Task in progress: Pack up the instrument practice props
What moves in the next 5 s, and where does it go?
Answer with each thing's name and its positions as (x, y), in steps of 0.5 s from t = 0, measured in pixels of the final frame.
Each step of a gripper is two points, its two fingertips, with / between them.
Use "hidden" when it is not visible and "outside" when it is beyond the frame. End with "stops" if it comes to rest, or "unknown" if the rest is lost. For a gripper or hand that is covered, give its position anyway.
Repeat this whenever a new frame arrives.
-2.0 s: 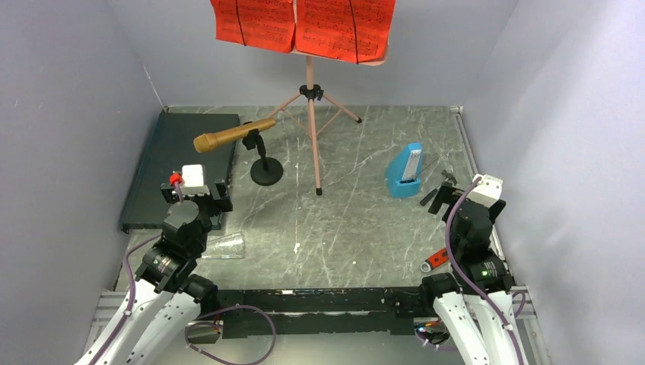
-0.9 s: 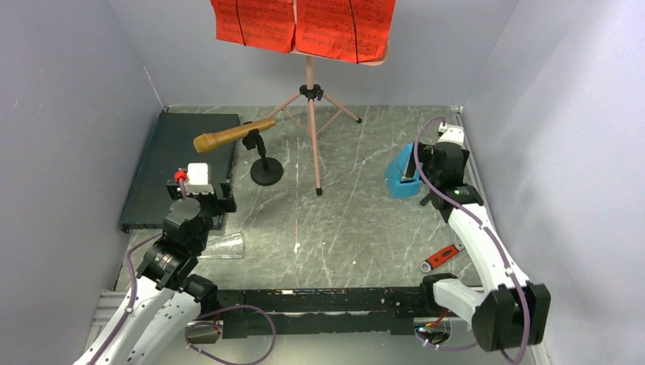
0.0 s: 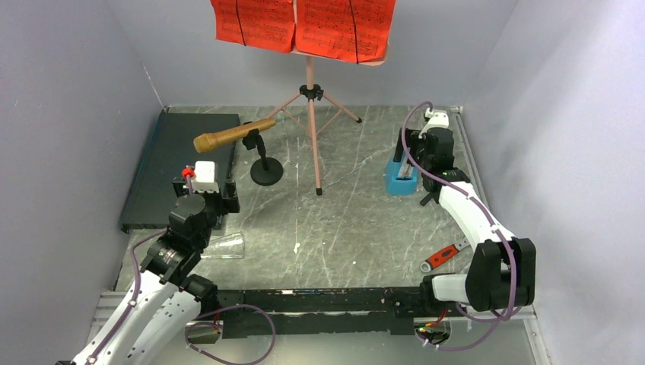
blue metronome: (402, 171) (402, 171) (384, 187) (352, 206) (326, 216) (318, 216) stops
robot's left gripper: (202, 184)/(234, 185) (202, 184)/(234, 186) (208, 184)/(240, 187) (218, 185)/(248, 191) (235, 188)/(261, 200) (251, 193)/(274, 205) (265, 174)/(288, 186) (274, 177)/(296, 185) (274, 172)/(296, 180) (282, 176)/(303, 184) (296, 188)/(315, 196)
robot's right gripper: (399, 147)/(427, 150) (401, 152)/(418, 153) (385, 168)/(402, 166) (350, 187)/(364, 180) (318, 204)/(330, 193) (303, 208)/(315, 193) (309, 196)/(329, 175) (323, 202)/(339, 186) (328, 203)/(340, 192) (326, 205)/(333, 198) (321, 205)/(324, 202)

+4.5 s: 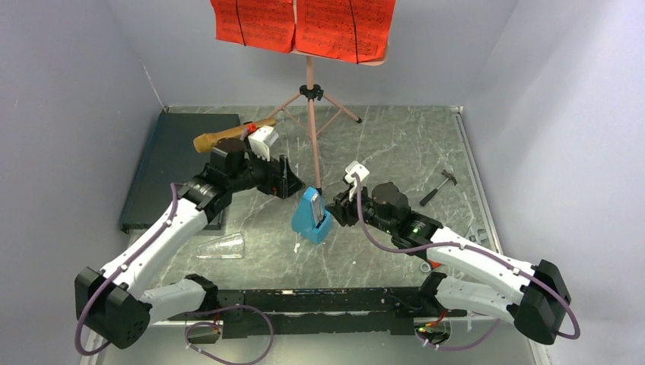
robot's left gripper: (284, 177)/(304, 185) (296, 188)/(315, 195) (301, 187)/(319, 194) (304, 188)/(321, 194) (305, 193)/(319, 197) stops
robot's right gripper: (325, 206)/(333, 198) (321, 205)/(323, 203) (320, 204)/(322, 202) (319, 205)/(321, 203) (318, 204)/(321, 201) (321, 203)/(322, 202) (323, 202)/(326, 199) (324, 207)/(326, 205) stops

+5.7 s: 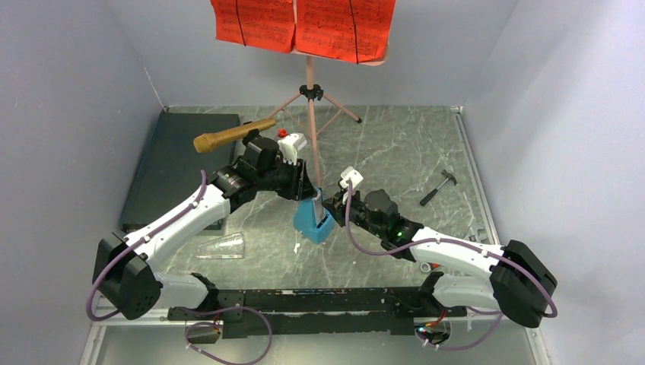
robot's left gripper: (309, 191)/(316, 194) (308, 191)/(316, 194) (309, 191)/(316, 193) (309, 188)/(317, 191) (289, 183)/(312, 192) (249, 190)/(278, 189) (219, 237)/(245, 220) (212, 263)/(231, 238) (218, 260)/(230, 233) (218, 259)/(229, 233) (222, 261)/(231, 240)
robot's right gripper: (322, 202)/(323, 201) (319, 203)/(320, 202) (318, 205)/(319, 204) (318, 205)/(320, 203) (319, 208)/(335, 192) (332, 198)/(358, 181) (341, 189)/(369, 176) (341, 197)/(368, 182) (336, 202)/(362, 186) stops

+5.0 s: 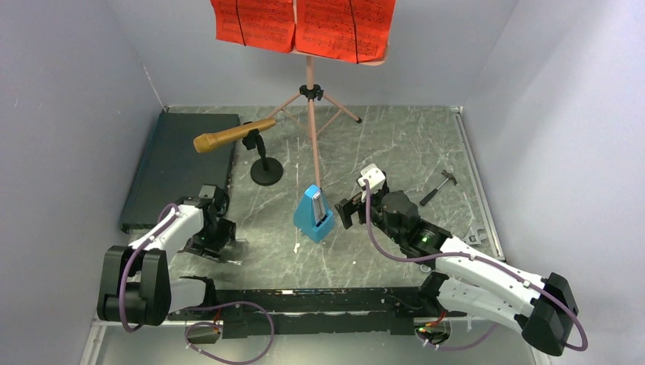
clear plastic metronome cover: (225, 251) (231, 242) (257, 223) (274, 201) (285, 186) (296, 176) (300, 173) (304, 169) (309, 169) (314, 172) (315, 172)
robot's left gripper: (223, 261)/(232, 241) (232, 257)/(244, 240) (249, 223)/(268, 213) (254, 199)/(276, 198) (267, 181)/(288, 189) (280, 172)/(300, 184) (284, 168)/(304, 179) (284, 163)/(306, 178) (298, 163)/(312, 181) (309, 167)/(314, 183) (313, 179)/(313, 183)
robot's right gripper: (336, 204)/(361, 186) (332, 203)/(357, 185) (327, 188)/(352, 168) (311, 176)/(335, 162) (291, 156)/(311, 149) (279, 151)/(293, 146) (286, 149)/(289, 148) (300, 144)/(302, 144) (320, 141)/(321, 139) (322, 151)/(322, 149) (322, 153)/(321, 149)

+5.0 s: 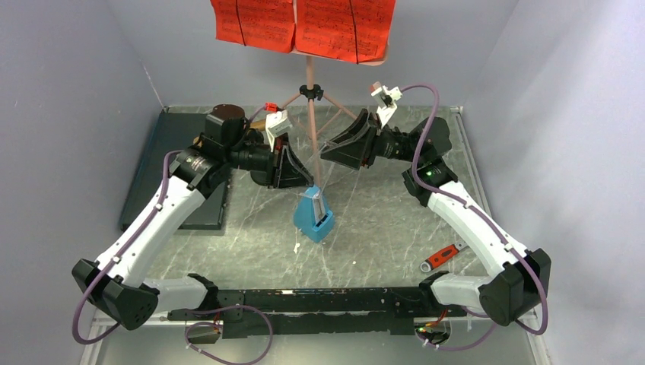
clear plastic metronome cover: (315, 172) (320, 166) (322, 168) (323, 171) (327, 178) (330, 184) (338, 195) (330, 205) (323, 211) stops
robot's left gripper: (312, 179)/(313, 182) (320, 174)/(322, 177) (321, 168)/(323, 171) (323, 172)/(326, 175) (324, 173)/(326, 176) (314, 165)/(329, 184) (293, 154)/(316, 169) (287, 170)/(312, 177) (288, 180)/(313, 185) stops
robot's right gripper: (321, 153)/(321, 146) (331, 137)/(344, 126) (336, 143)/(351, 140) (336, 148)/(346, 147) (336, 150)/(344, 150) (339, 159)/(347, 155) (350, 178)/(359, 170) (337, 201)/(347, 192) (323, 204)/(334, 195) stops

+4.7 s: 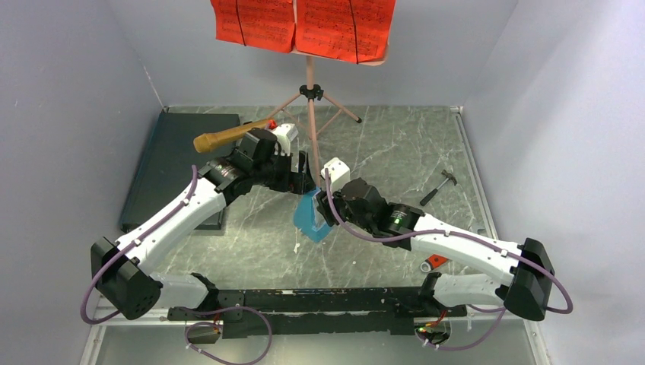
robot's left gripper: (290, 182)/(315, 187) (290, 184)/(315, 189) (290, 186)/(315, 190) (288, 187)/(313, 191) (289, 186)/(314, 190) (301, 176)/(328, 184) (302, 183)/(329, 191) (306, 188)/(330, 193) (307, 188)/(322, 192) (302, 188)/(322, 195) (294, 178)/(321, 186)
robot's right gripper: (319, 206)/(330, 197) (317, 205)/(329, 196) (316, 206)/(326, 198) (324, 218)/(326, 216) (335, 210)/(343, 204) (342, 208)/(360, 197) (333, 212)/(349, 202) (323, 213)/(338, 204) (322, 211)/(337, 202) (324, 209)/(342, 195) (321, 203)/(341, 186)

